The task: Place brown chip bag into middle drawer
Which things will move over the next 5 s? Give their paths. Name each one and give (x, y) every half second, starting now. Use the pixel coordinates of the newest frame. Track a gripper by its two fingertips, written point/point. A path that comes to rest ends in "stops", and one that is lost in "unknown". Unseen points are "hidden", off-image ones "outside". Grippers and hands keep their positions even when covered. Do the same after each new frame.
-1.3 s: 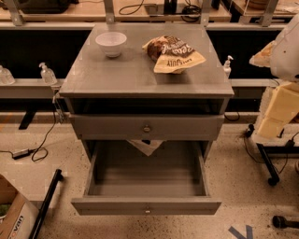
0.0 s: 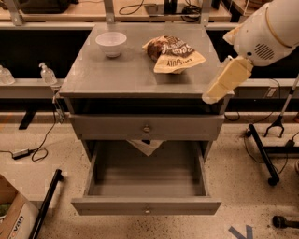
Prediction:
brown chip bag: (172, 55) (172, 55) (172, 55) (172, 55) (172, 55) (172, 55) (171, 54) (169, 54) (164, 52) (159, 51) (153, 50)
robot gripper with yellow fingers: (207, 99)/(224, 37) (201, 96)/(223, 37) (189, 87)/(216, 37) (179, 78)/(208, 36) (175, 72)/(204, 35) (171, 66)/(200, 34) (163, 65)/(192, 37) (152, 67)/(180, 43) (149, 67)/(171, 47) (152, 65)/(164, 52) (155, 57)/(161, 49)

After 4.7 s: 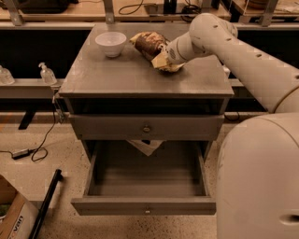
brown chip bag: (157, 51) (151, 49) (156, 53) (167, 64) (179, 94) (185, 117) (181, 117) (172, 138) (166, 162) (163, 173) (160, 184)
robot gripper with yellow fingers: (154, 64)/(162, 53) (156, 53)/(161, 47) (165, 54)/(168, 50) (178, 65)/(181, 60) (191, 92)/(194, 87) (197, 115)/(200, 109) (193, 115)/(196, 109) (183, 135)/(185, 130) (176, 160)/(178, 155) (172, 171)/(175, 167) (170, 183)/(171, 179)

